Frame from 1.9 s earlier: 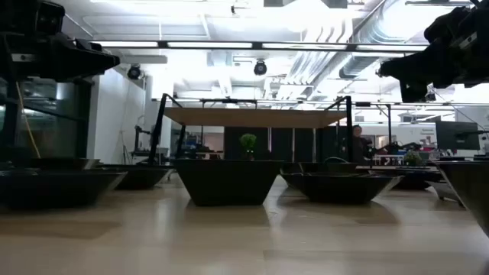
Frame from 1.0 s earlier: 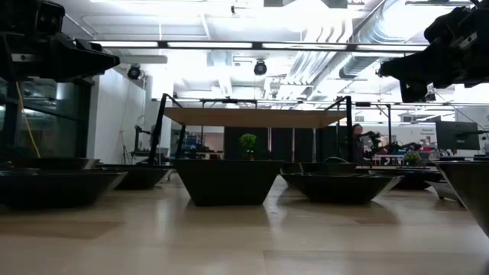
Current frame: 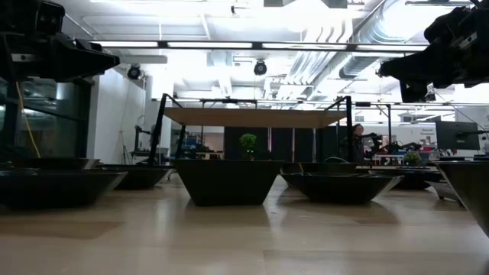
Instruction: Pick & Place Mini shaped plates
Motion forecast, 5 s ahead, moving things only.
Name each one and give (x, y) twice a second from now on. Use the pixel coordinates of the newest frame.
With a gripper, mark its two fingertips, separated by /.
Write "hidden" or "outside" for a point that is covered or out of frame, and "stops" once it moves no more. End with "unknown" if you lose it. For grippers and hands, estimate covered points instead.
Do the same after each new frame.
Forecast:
robot's right gripper: (382, 69)/(381, 69) (382, 69)/(381, 69) (382, 69)/(381, 69) (377, 70)/(376, 70) (373, 69)/(373, 70) (364, 95)/(364, 95) (361, 114)/(361, 114) (390, 111)/(391, 112) (405, 100)/(405, 100) (450, 120)/(450, 120) (458, 132)/(457, 138)

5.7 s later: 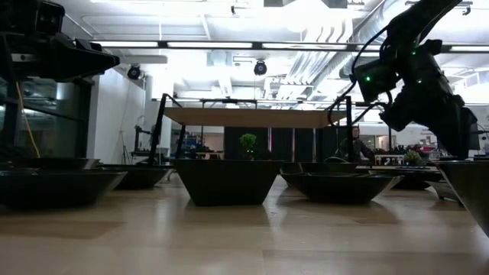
robot's right gripper: (462, 156)/(469, 159) (454, 163)/(465, 165) (460, 169)/(475, 168) (450, 172)/(467, 170) (446, 172)/(463, 170) (454, 173)/(472, 170) (453, 177)/(471, 174) (456, 181)/(473, 178) (455, 181)/(464, 180) (468, 188)/(476, 186) (464, 180)/(465, 180)

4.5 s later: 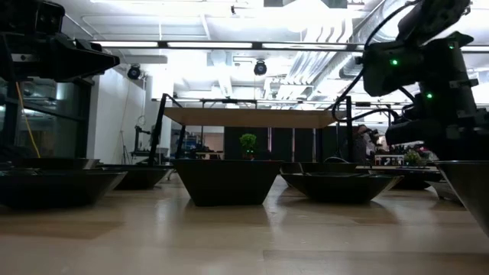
small black square cup: hidden hidden hidden hidden hidden hidden hidden (450, 150) (368, 94) (319, 83) (307, 113)
robot's right gripper: (468, 188)/(476, 186) (464, 180)/(465, 180) (459, 181)/(467, 180) (456, 181)/(464, 180) (455, 182)/(463, 180) (461, 188)/(468, 186) (467, 184)/(467, 184) (444, 141)/(444, 141) (361, 84)/(361, 84) (320, 79)/(320, 79) (309, 110)/(309, 110)

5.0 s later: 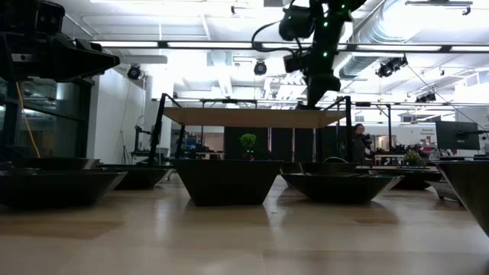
robot's right gripper: (309, 110)/(309, 110) (306, 111)/(306, 111) (307, 113)/(306, 111) (286, 89)/(285, 89) (291, 88)/(289, 90) (343, 80)/(338, 85) (419, 114)/(408, 117) (458, 151)/(446, 155) (477, 164)/(461, 169) (471, 185)/(456, 188) (465, 191)/(455, 193)

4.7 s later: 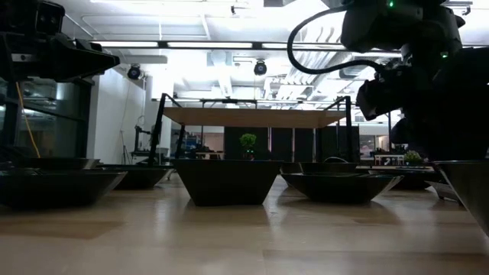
small black shallow plate: (454, 192) (453, 186) (452, 181) (408, 142) (353, 95) (316, 71) (309, 82) (303, 91) (303, 96) (303, 101) (303, 102)
robot's right gripper: (469, 188)/(454, 191) (463, 191)/(458, 192) (467, 181)/(466, 181) (390, 97)/(390, 98) (341, 70)/(341, 70) (326, 68)/(326, 68) (317, 73)/(317, 73) (310, 95)/(310, 95) (312, 99)/(312, 99) stops

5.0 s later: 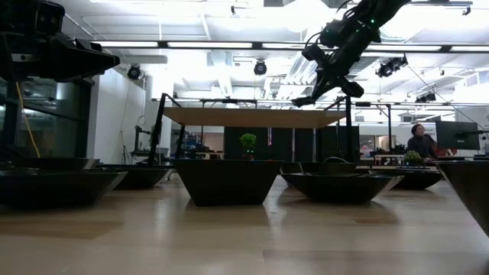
small black shallow plate: (303, 102) (303, 102) (304, 103) (305, 104) (304, 107) (305, 112) hidden hidden hidden hidden hidden
robot's right gripper: (311, 99)/(311, 99) (311, 99)/(311, 99) (309, 98)/(309, 98) (312, 101)/(312, 101) (311, 100)/(312, 101) (309, 92)/(316, 98) (321, 62)/(325, 69) (340, 36)/(341, 44) (370, 17)/(367, 29) (454, 67)/(441, 80) outside

